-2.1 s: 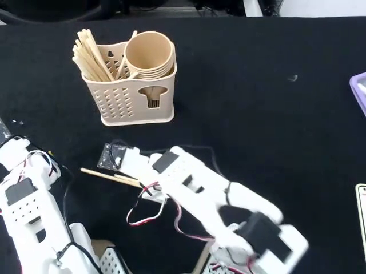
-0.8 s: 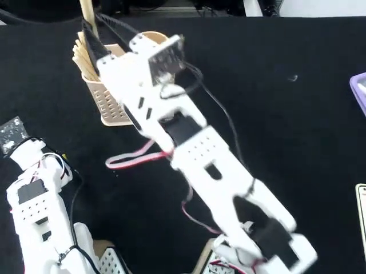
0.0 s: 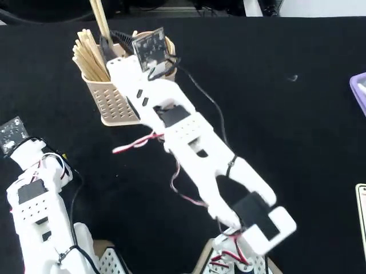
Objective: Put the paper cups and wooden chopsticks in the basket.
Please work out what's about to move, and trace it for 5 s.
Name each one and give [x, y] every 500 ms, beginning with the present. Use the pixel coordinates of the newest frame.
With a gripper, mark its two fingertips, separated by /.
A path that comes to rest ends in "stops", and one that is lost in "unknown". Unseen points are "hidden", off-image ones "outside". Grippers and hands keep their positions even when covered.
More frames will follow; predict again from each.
wooden chopstick: [99, 15] [62, 50] [38, 102] [33, 119] [33, 120] [33, 119] [31, 130] [12, 131] hidden [30, 29] [52, 40]
wooden chopstick: [110, 41] [122, 65] [125, 68] stops
left gripper: [46, 162]/[59, 156] [46, 162]/[59, 156] [41, 161]/[57, 156] [18, 138]/[43, 143] [8, 120]/[29, 130] [13, 121]/[30, 130] [24, 130]/[30, 135] [5, 134]/[10, 140] outside [27, 27]/[35, 23] [45, 26]/[54, 24]
right gripper: [102, 36]/[110, 31] [100, 27]/[111, 20] [123, 75]/[136, 66] [151, 142]/[160, 139] [158, 159]/[165, 159] stops

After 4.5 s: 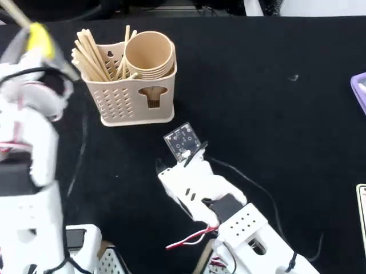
wooden chopstick: [30, 29] [54, 40] [78, 52] [102, 64] [103, 65] [105, 66] stops
left gripper: [27, 27]/[35, 23] [46, 26]/[56, 24] [65, 26]/[76, 24] [84, 26]/[96, 24] [80, 79]/[91, 78] [76, 131]/[87, 132] [75, 172]/[85, 173] [81, 179]/[89, 179] [82, 180]/[90, 180] [93, 181]/[101, 182] [94, 182]/[102, 182]
right gripper: [157, 158]/[164, 158] [157, 159]/[164, 158] [157, 159]/[164, 158] [157, 160]/[164, 159] [179, 157]/[185, 156] [200, 155]/[206, 154] [216, 158]/[222, 156] [218, 178]/[225, 176] [225, 179]/[232, 178] [229, 179]/[235, 178] [229, 179]/[236, 178]

